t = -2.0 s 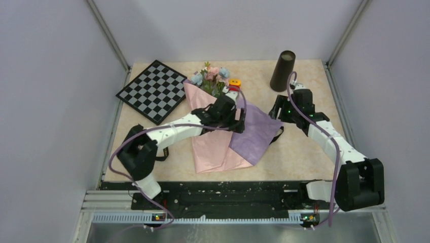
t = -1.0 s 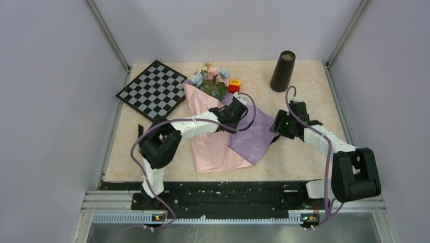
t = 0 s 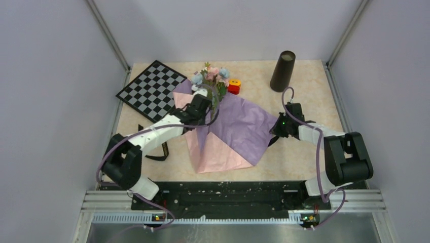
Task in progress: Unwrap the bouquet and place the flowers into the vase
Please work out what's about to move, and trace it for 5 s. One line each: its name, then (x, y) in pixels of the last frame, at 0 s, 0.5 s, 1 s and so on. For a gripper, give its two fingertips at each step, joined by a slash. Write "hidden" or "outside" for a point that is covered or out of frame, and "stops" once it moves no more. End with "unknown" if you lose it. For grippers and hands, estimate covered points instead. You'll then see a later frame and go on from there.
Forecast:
purple and pink wrapping paper: (226, 130) (222, 130) (216, 130) (212, 130) (211, 131) (211, 132) (211, 132) (211, 131) (211, 127) (212, 122) (212, 120)
red and yellow toy block: (234, 87) (234, 87) (234, 87) (234, 87) (234, 87) (234, 87) (234, 87) (234, 86) (236, 84) (239, 80) (240, 79)
robot's left gripper: (199, 121)/(199, 121) (173, 128)/(173, 128) (162, 135)/(162, 135) (149, 142)/(158, 136) (154, 118)/(173, 110) (191, 120)/(205, 114) (192, 125)/(206, 118) (182, 131)/(196, 124) (182, 129)/(195, 121) (184, 121)/(197, 114) (184, 119)/(197, 111)
robot's right gripper: (271, 131)/(271, 131) (271, 130)/(271, 130) (271, 130)/(271, 130) (271, 129)/(271, 130) (272, 129)/(272, 129) (273, 129)/(273, 129) (273, 127)/(273, 127) (273, 124)/(273, 124) (273, 119)/(273, 120) (273, 114)/(273, 114) (273, 112)/(274, 112)

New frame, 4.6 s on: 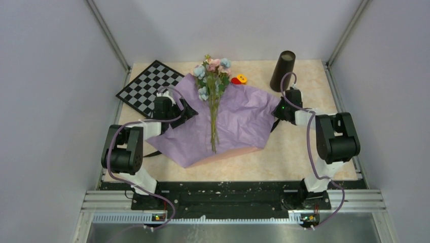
purple and pink wrapping paper: (212, 121) (212, 121) (212, 125) (213, 128) stops
robot's left gripper: (185, 121)/(197, 113) (183, 119)/(196, 112) (178, 111)/(193, 106) (204, 141)/(220, 141) (205, 161)/(220, 161) (201, 165)/(216, 163) (195, 139)/(212, 134) (195, 116)/(211, 111) (200, 110)/(207, 108) (203, 109)/(207, 108) (203, 109)/(203, 109)
robot's right gripper: (273, 113)/(273, 113) (273, 111)/(274, 112) (273, 111)/(282, 116) (276, 115)/(283, 117) (247, 147)/(252, 147) (247, 154)/(252, 155) (247, 147)/(253, 148) (244, 136)/(250, 137) stops

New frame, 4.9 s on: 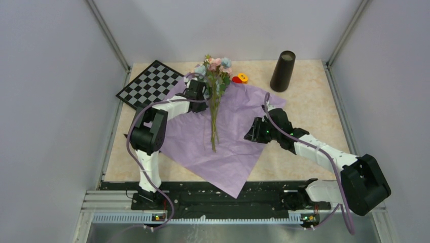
cream rose: (208, 96) (212, 92) (215, 88) (221, 89) (226, 92) (226, 92) (231, 88) (245, 76) (274, 40) (288, 15) (290, 8)
robot's left gripper: (203, 109)/(204, 109) (195, 109)/(195, 109) (204, 105)/(204, 105) (226, 124)/(226, 124) (229, 123)/(229, 123) (229, 124)/(229, 124) (230, 123)/(231, 124) (217, 119)/(229, 127) (163, 106)/(181, 103) (153, 110)/(173, 107) (152, 110)/(171, 107)
robot's right gripper: (245, 137)/(250, 138) (245, 137)/(250, 138) (237, 131)/(245, 131) (225, 107)/(229, 105) (223, 112)/(225, 110) (220, 114)/(221, 113) (219, 114)/(219, 114) (234, 97)/(234, 97) (266, 59)/(266, 59) (287, 10)/(287, 10) (299, 2)/(299, 2)

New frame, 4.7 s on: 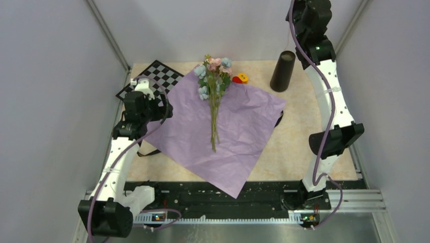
cream rose: (289, 8) (292, 9) (294, 10) (296, 12) (295, 17) (292, 23) (291, 27) (292, 30) stops
robot's left gripper: (152, 110)/(171, 107) (152, 111)/(171, 108) (152, 112)/(171, 108) (151, 112)/(171, 109) (151, 113)/(170, 109) (152, 113)/(171, 109) (154, 113)/(173, 110) (160, 114)/(178, 112) (182, 126)/(197, 123) (205, 122)/(222, 121) (211, 112)/(220, 112)
robot's right gripper: (294, 0)/(294, 0) (298, 6)/(298, 6) (295, 21)/(295, 21) (293, 33)/(293, 33) (292, 38)/(294, 39) (289, 41)/(295, 42) (285, 52)/(296, 54) (288, 50)/(303, 51) (275, 75)/(287, 75) (257, 106)/(266, 106) (258, 108)/(268, 107)

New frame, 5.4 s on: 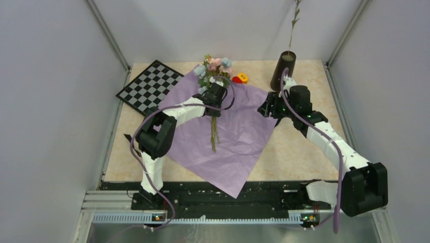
pink rose with leafy stem: (214, 101) (214, 101) (214, 101) (214, 99) (214, 97) (219, 92) (226, 89) (233, 88) (235, 86) stops
robot's left gripper: (211, 113)/(216, 114) (212, 113)/(215, 113) (213, 114)/(215, 114) (214, 113)/(214, 113) (213, 108)/(213, 108) (219, 105)/(219, 105) (229, 107)/(229, 107) (236, 110)/(236, 110) (236, 109)/(236, 109) (236, 109)/(236, 109) (233, 106)/(239, 110)
robot's right gripper: (258, 109)/(268, 109) (258, 109)/(268, 109) (258, 109)/(268, 109) (258, 109)/(268, 109) (258, 109)/(268, 109) (250, 108)/(258, 106) (237, 109)/(239, 105) (232, 105)/(232, 102) (231, 104)/(231, 102) stops

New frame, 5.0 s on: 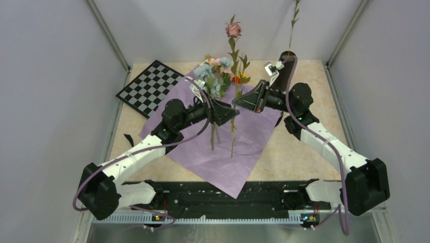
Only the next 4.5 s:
pink rose with leafy stem: (235, 85) (251, 63) (290, 39) (302, 14) (307, 5) (305, 8) (300, 20) (297, 28) (295, 33) (293, 37)
robot's left gripper: (232, 105)/(239, 111) (197, 90)/(212, 93) (148, 99)/(168, 95) (142, 100)/(163, 96) stops
robot's right gripper: (232, 101)/(232, 101) (247, 80)/(247, 80) (282, 52)/(282, 52) (298, 15)/(298, 15) (307, 11)/(307, 11) (300, 16)/(300, 16) (293, 34)/(293, 34) (289, 44)/(290, 44) (286, 49)/(287, 49) (283, 49)/(289, 50)

